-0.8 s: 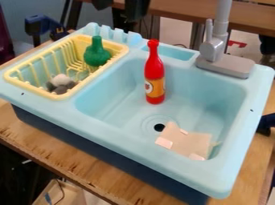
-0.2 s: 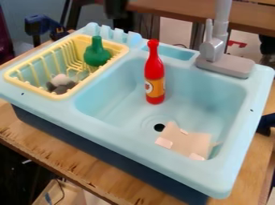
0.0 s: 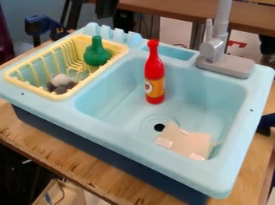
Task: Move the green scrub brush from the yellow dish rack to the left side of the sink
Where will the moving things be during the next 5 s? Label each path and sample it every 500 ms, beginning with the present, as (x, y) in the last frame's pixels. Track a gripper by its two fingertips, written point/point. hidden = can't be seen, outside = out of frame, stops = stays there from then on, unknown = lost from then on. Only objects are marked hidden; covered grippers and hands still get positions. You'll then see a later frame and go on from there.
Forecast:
green scrub brush: (97, 54) (97, 54) (97, 54) (97, 54) (96, 54) (93, 21) (83, 10) (107, 55) (120, 87) (117, 101) (114, 116)
robot gripper: (82, 2)/(104, 17) (78, 21)/(101, 31) (82, 31)/(104, 40) (82, 40)/(104, 50) (87, 45)/(100, 50) (85, 11)/(98, 17) (76, 0)/(87, 5) (99, 43)/(112, 50) (111, 76)/(125, 83) (109, 91)/(122, 99) (106, 107)/(119, 115)

